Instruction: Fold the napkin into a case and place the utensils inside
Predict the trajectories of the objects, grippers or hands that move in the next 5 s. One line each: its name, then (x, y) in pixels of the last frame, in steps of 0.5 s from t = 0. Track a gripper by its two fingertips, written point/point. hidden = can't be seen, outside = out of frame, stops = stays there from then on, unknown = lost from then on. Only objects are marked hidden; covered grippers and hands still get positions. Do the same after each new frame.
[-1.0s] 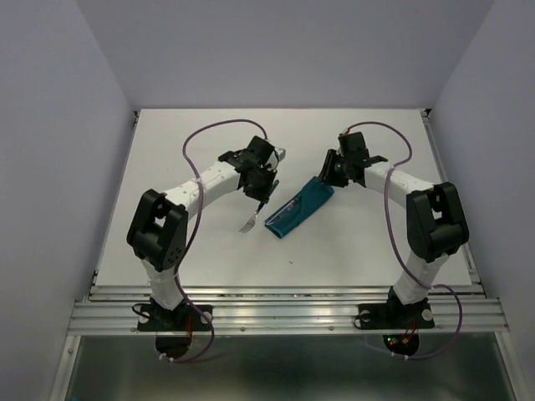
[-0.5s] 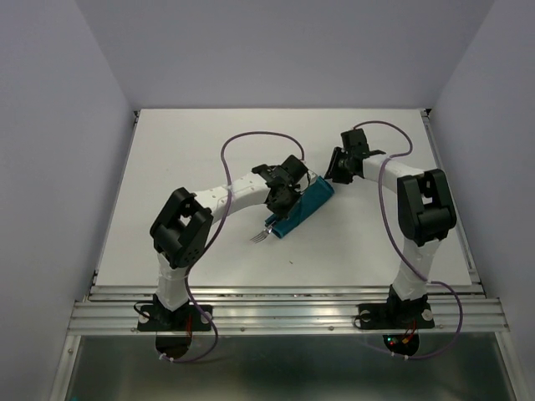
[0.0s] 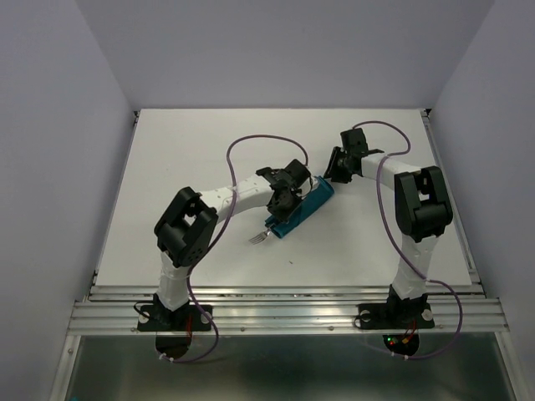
fork with teal handle: (277, 226) (282, 223) (292, 216) (298, 211) stops
robot's left gripper: (282, 220)/(283, 221) (287, 220)/(288, 222) (298, 212)/(299, 213) (302, 211)/(303, 212) (298, 209)/(304, 213) (293, 210)/(300, 215) (294, 213)/(297, 216) (295, 214)/(298, 215) (301, 210)/(303, 211) (298, 207)/(305, 212) (292, 203)/(298, 206)

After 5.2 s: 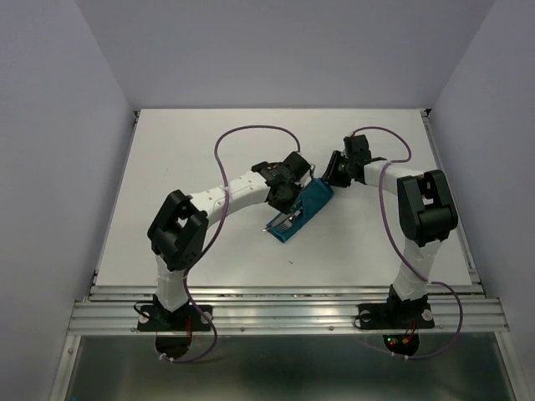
robot's left gripper: (282, 210)/(286, 212) (255, 238)/(255, 238) (261, 233)/(261, 233) (263, 230)/(263, 230) (265, 229)/(265, 229) (264, 226)/(264, 226) (266, 215)/(266, 215) (271, 213)/(271, 213) (274, 219)/(274, 219) (276, 220)/(276, 220) (276, 205)/(279, 206)
robot's right gripper: (321, 180)/(328, 183) (321, 180)/(328, 183) (321, 180)/(328, 183) (321, 180)/(328, 183) (321, 180)/(328, 183) (329, 174)/(349, 182) (333, 169)/(354, 177) (334, 169)/(354, 176) (333, 170)/(354, 178) (333, 170)/(354, 178) (337, 170)/(361, 179)

